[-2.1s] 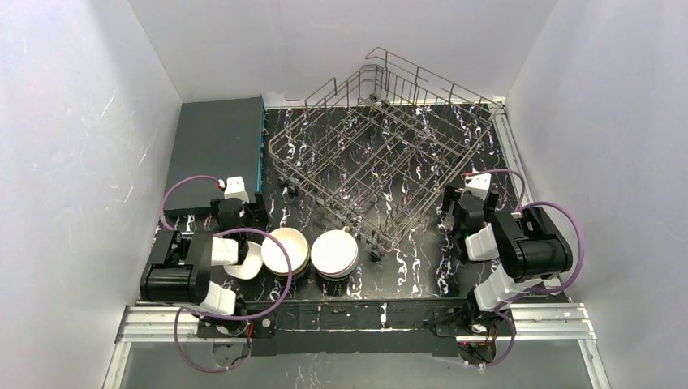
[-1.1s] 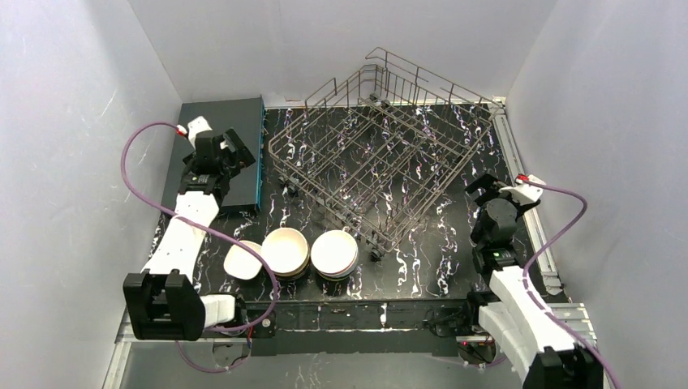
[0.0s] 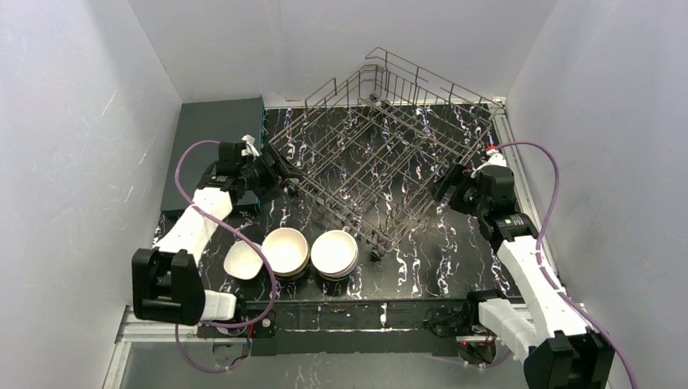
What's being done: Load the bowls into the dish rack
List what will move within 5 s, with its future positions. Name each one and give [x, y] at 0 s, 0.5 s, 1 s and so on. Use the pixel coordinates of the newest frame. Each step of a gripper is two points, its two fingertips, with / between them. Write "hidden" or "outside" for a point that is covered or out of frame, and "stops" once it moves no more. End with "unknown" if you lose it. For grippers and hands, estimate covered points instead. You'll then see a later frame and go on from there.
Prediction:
wire dish rack: [381, 155] [381, 155] [377, 157] [367, 159] [361, 158] [361, 158] [361, 158] [361, 158] [353, 157] [346, 154] [353, 151]
robot's left gripper: [285, 191]/[302, 173] [301, 180]/[310, 169] [307, 184]/[309, 181] [304, 200]/[305, 197] [269, 219]/[294, 200] [243, 201]/[274, 188] [260, 197]/[281, 185] [266, 202]/[277, 195] [264, 216]/[273, 206] [268, 217]/[277, 206] [279, 221]/[293, 205]
robot's right gripper: [430, 188]/[454, 197] [424, 192]/[432, 196] [428, 194]/[431, 195] [426, 188]/[429, 189] [417, 170]/[439, 177] [418, 182]/[442, 188] [413, 198]/[426, 202] [418, 197]/[423, 199] [417, 190]/[420, 191] [415, 173]/[418, 174] [413, 154]/[435, 161]

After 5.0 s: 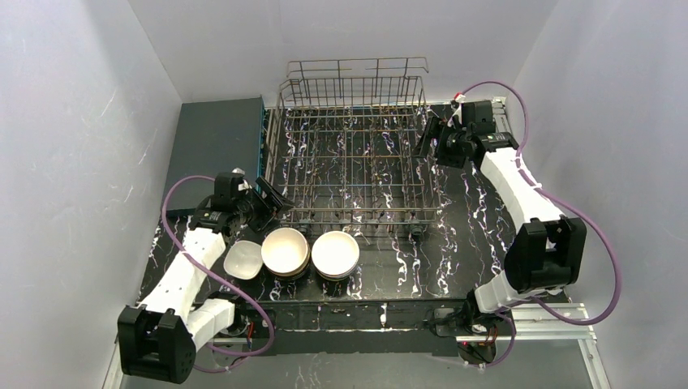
robot's left gripper: [279, 222]/[294, 205] [269, 222]/[291, 206] [283, 219]/[298, 207] [280, 221]/[297, 208] [279, 220]/[297, 208] [281, 219]/[297, 208] [282, 219]/[297, 208] [282, 218]/[296, 208] [281, 219]/[297, 209] [265, 221]/[288, 209] [268, 218]/[290, 208]
robot's right gripper: [413, 154]/[436, 161] [420, 151]/[445, 156] [399, 176]/[423, 176] [412, 186]/[436, 183] [413, 199]/[431, 195] [410, 208]/[421, 206] [414, 209]/[414, 209] [413, 210]/[413, 210] [412, 209]/[412, 209] [398, 193]/[422, 184] [389, 176]/[418, 172]

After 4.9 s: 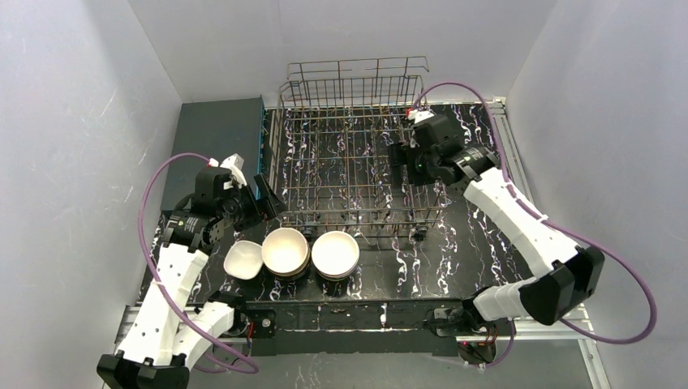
tan bowl with cream interior: [285, 250] [285, 250] [285, 250] [285, 250] [286, 250] [286, 250] [287, 250] [282, 249] [276, 223] [300, 199] [316, 199]
robot's left gripper: [263, 217]/[287, 208] [284, 228]/[303, 220] [255, 251]/[277, 242] [258, 257]/[273, 251] [265, 256]/[268, 255] [262, 255]/[266, 254] [264, 258]/[273, 255] [260, 256]/[262, 255] [255, 229]/[257, 228] [280, 205]/[282, 204] [297, 203]/[299, 202]
robot's right gripper: [391, 181]/[421, 176] [382, 183]/[406, 183] [377, 185]/[397, 184] [374, 190]/[395, 188] [375, 190]/[395, 188] [374, 189]/[393, 187] [374, 191]/[393, 188] [375, 190]/[394, 187] [373, 190]/[391, 187] [342, 208]/[358, 200] [332, 203]/[350, 197]

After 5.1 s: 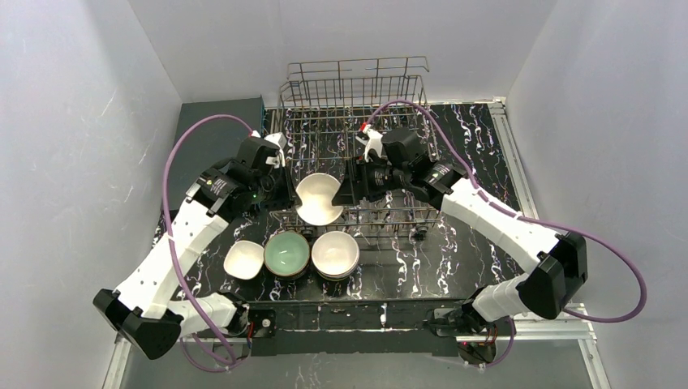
tan bowl with cream interior: [319, 199] [331, 200] [344, 198] [345, 197] [345, 196] [344, 194] [330, 174] [323, 164] [321, 169] stops
robot's left gripper: [299, 202]/[301, 202] [306, 199]/[315, 198] [307, 204]/[335, 199] [323, 211]/[346, 204] [330, 207]/[346, 202] [331, 205]/[346, 196] [316, 184]/[331, 174] [305, 163]/[323, 163] [307, 171]/[324, 176] stops
robot's right gripper: [332, 202]/[347, 198] [344, 199]/[344, 199] [357, 199]/[357, 199] [350, 197]/[350, 197] [351, 197]/[351, 197] [349, 195]/[357, 193] [359, 185]/[379, 180] [357, 202]/[373, 195] [344, 220]/[357, 209] [353, 213]/[357, 209] [368, 217]/[373, 213]

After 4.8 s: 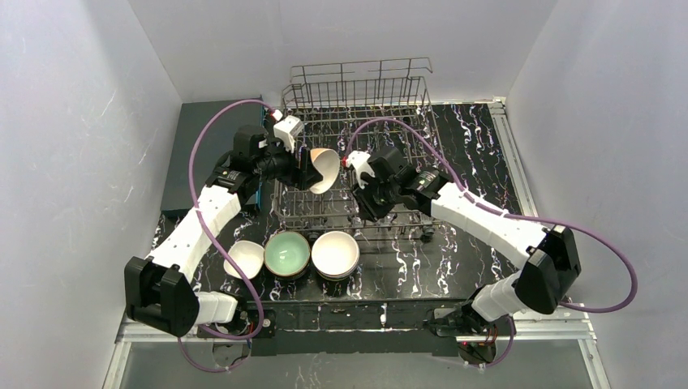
tan bowl with cream interior: [323, 171] [325, 169] [326, 168] [320, 172] [313, 177] [309, 179] [312, 179] [313, 178] [330, 167] [345, 188] [351, 205]
robot's left gripper: [306, 168]/[322, 176] [309, 167]/[324, 177] [316, 154]/[329, 167] [336, 142]/[337, 143] [306, 144]/[323, 159] [252, 130]/[287, 134] [251, 133]/[283, 130] [252, 133]/[281, 125] [266, 132]/[289, 120] [318, 178]/[336, 164] [334, 213]/[354, 198]
robot's right gripper: [361, 215]/[365, 211] [372, 221]/[377, 216] [355, 206]/[372, 194] [378, 186]/[394, 183] [359, 190]/[377, 184] [314, 195]/[328, 185] [300, 192]/[310, 182] [301, 195]/[301, 194] [317, 180]/[317, 180] [343, 206]/[343, 206] [347, 221]/[347, 220]

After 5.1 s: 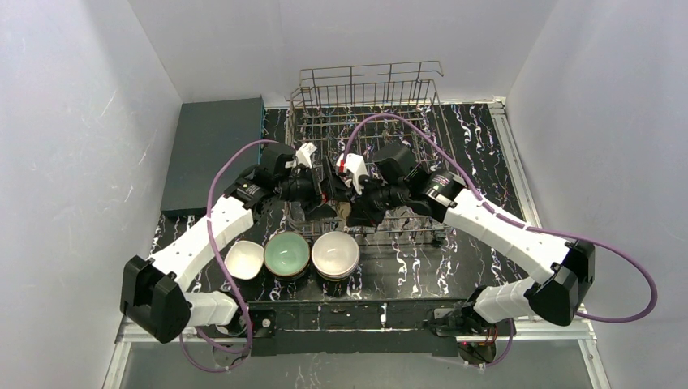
tan bowl with cream interior: [351, 208] [351, 208] [346, 202] [338, 188] [337, 177] [337, 166] [345, 164] [349, 167] [346, 177] [348, 183] [349, 192]
robot's left gripper: [338, 214]/[358, 199] [349, 214]/[363, 200] [348, 208]/[361, 195] [326, 198]/[341, 186] [317, 169]/[333, 174] [323, 159]/[336, 176] [338, 155]/[345, 177] [341, 159]/[346, 183] [340, 168]/[343, 193] [343, 176]/[343, 201] [344, 184]/[344, 208]
robot's right gripper: [347, 221]/[347, 221] [347, 222]/[347, 221] [342, 219]/[350, 208] [351, 195]/[370, 181] [364, 181]/[378, 177] [374, 185]/[389, 181] [379, 189]/[397, 186] [384, 191]/[404, 188] stops

